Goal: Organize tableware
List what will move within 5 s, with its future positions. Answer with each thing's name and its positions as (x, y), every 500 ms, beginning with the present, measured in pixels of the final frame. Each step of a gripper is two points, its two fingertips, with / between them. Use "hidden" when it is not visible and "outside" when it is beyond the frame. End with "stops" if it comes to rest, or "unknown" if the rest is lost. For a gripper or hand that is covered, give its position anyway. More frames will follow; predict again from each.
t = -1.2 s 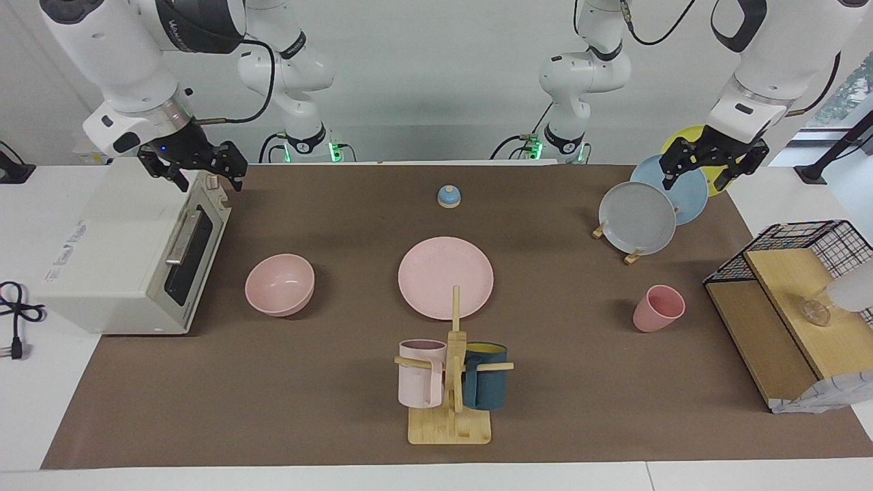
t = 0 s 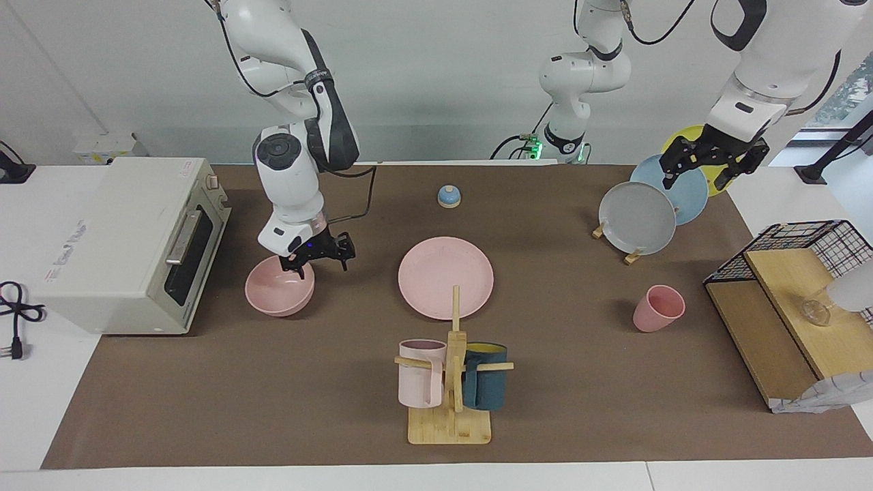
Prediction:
pink bowl: (280, 285) (280, 285) (298, 275) (362, 261) (454, 252) (448, 265) stops
pink handleless cup: (659, 308) (659, 308) (659, 308) (659, 308) (659, 308) (659, 308) (659, 308) (637, 286) (580, 249) (465, 235) (454, 254)
robot's left gripper: (670, 186)/(718, 186) (667, 187)/(714, 187) (647, 228)/(692, 228) (618, 293)/(659, 293) (616, 304)/(655, 301) (614, 311)/(649, 306) (638, 313)/(640, 312) (646, 299)/(649, 299) (552, 247)/(555, 247) (442, 242)/(444, 241) (437, 260)/(439, 259)
robot's right gripper: (304, 277)/(343, 269) (297, 280)/(329, 272) (312, 279)/(314, 279) (403, 245)/(405, 245) (486, 257)/(488, 257) (475, 265)/(477, 265) (472, 266)/(475, 266) (425, 247)/(461, 246) (247, 203)/(298, 199) (218, 212)/(267, 207) (213, 211)/(262, 206)

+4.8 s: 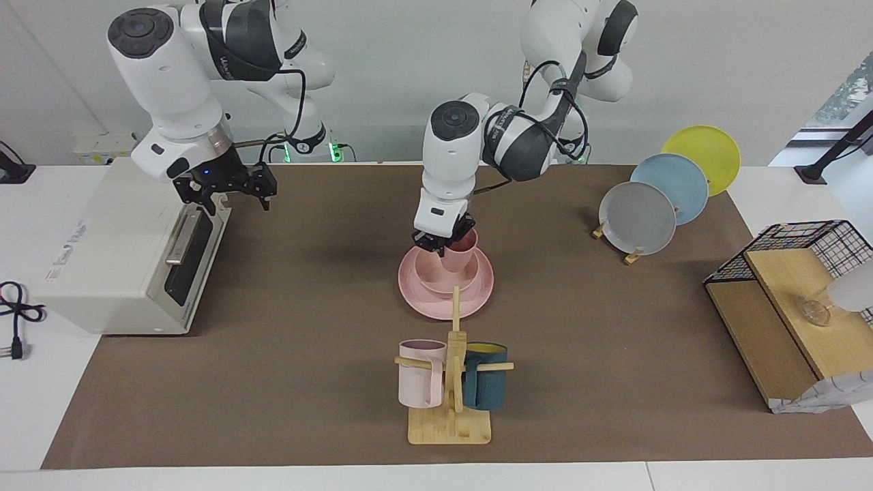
robot's left gripper: (439, 256)/(441, 255) (435, 266)/(437, 265) (432, 271)/(434, 270) (426, 275)/(440, 269) (448, 257)/(484, 242) (567, 215)/(608, 203) (650, 200)/(693, 194) (643, 198)/(686, 193) (640, 172)/(684, 168) (633, 172)/(678, 169) (633, 172)/(678, 169)
robot's right gripper: (215, 212)/(264, 208) (210, 210)/(259, 206) (205, 209)/(254, 206) (198, 208)/(247, 206) (193, 206)/(243, 204) (185, 197)/(235, 195) stops

